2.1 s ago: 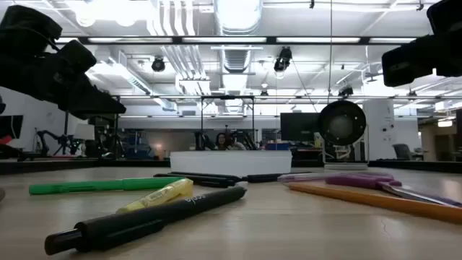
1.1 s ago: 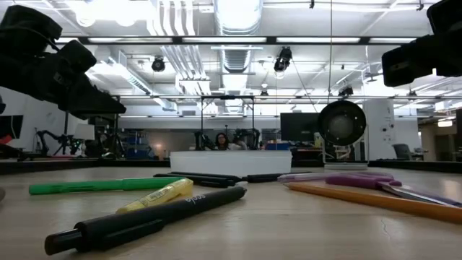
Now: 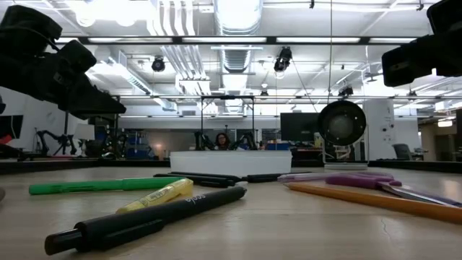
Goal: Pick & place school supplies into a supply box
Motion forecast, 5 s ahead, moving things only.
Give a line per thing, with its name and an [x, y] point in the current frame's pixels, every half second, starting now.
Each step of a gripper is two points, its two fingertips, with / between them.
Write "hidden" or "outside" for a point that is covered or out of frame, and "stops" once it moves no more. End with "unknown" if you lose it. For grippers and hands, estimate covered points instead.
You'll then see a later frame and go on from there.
robot's right gripper: [418, 41]/[405, 46] [417, 41]/[406, 46] [418, 41]/[406, 46] [418, 41]/[405, 46] [417, 41]/[406, 46] outside outside outside outside outside outside

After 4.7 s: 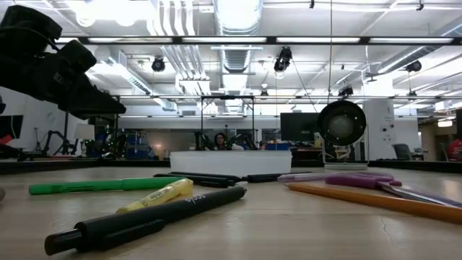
robot's right gripper: outside outside [300, 1]/[299, 3] [307, 20]/[302, 24] [321, 63]/[316, 66] [317, 96]/[311, 98] [317, 90]/[311, 92] [353, 96]/[343, 99] [360, 98]/[349, 100] [393, 132]/[381, 133] [389, 147]/[376, 147]

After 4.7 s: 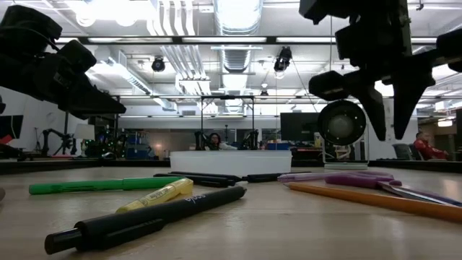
purple-handled scissors: [387, 186] [387, 186] [387, 186] [387, 186] [387, 186] [388, 186] [390, 185] [389, 185] [365, 165] [336, 139] [307, 120]
robot's right gripper: [396, 141]/[384, 142] [393, 151]/[380, 151] [402, 152]/[377, 152] [412, 162]/[389, 161] [405, 175]/[384, 173] [407, 189]/[389, 187] [406, 193]/[394, 192] [401, 190]/[399, 190] [403, 174]/[401, 174] [370, 140]/[369, 140] [329, 126]/[328, 126]

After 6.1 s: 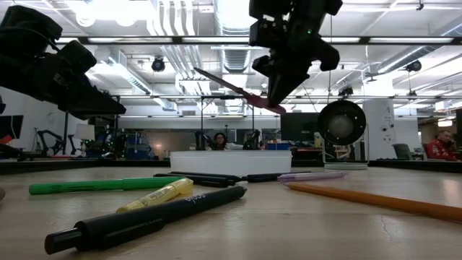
purple-handled scissors: [246, 95] [244, 104] [241, 114] [239, 123] [239, 127] [238, 132] [237, 139] hidden hidden hidden hidden
white plastic supply box: [231, 163] [231, 163] [231, 163] [231, 163] [231, 163] [231, 163] [232, 163] [234, 163] [237, 163] [241, 163] [243, 163]
robot's right gripper: [269, 107]/[268, 107] [255, 117]/[255, 117] [253, 126]/[253, 126] [258, 131]/[258, 131] [254, 132]/[254, 132] [257, 143]/[257, 143] [256, 148]/[256, 148] [257, 151]/[258, 151] [260, 163]/[260, 163] [266, 164]/[266, 164] [267, 164]/[267, 164]

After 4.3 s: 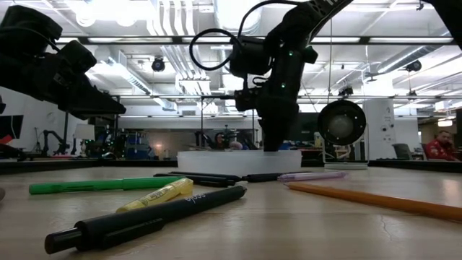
robot's right gripper: [265, 163]/[265, 163] [266, 164]/[266, 164] [267, 164]/[266, 164] [266, 164]/[265, 164] [257, 145]/[256, 146] [274, 124]/[271, 125] [297, 120]/[291, 121] [311, 133]/[305, 134] [306, 134]/[300, 135] [307, 139]/[300, 140] [309, 155]/[303, 155]

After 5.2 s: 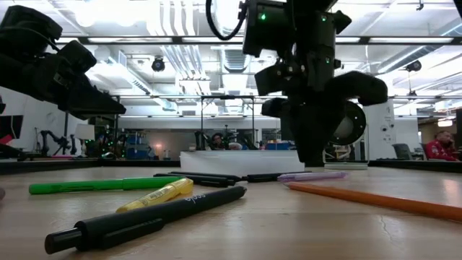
light purple pen: [312, 176] [312, 176] [312, 176] [314, 176] [312, 169] [305, 156] [288, 143] [258, 133] [248, 130] [253, 135] [263, 151]
robot's right gripper: [310, 164]/[303, 164] [311, 179]/[305, 178] [312, 185]/[306, 184] [310, 182]/[309, 182] [312, 175]/[311, 175] [298, 161]/[297, 161] [280, 144]/[279, 144] [241, 131]/[241, 130] [236, 128]/[236, 128] [242, 134]/[243, 134] [244, 138]/[244, 136]

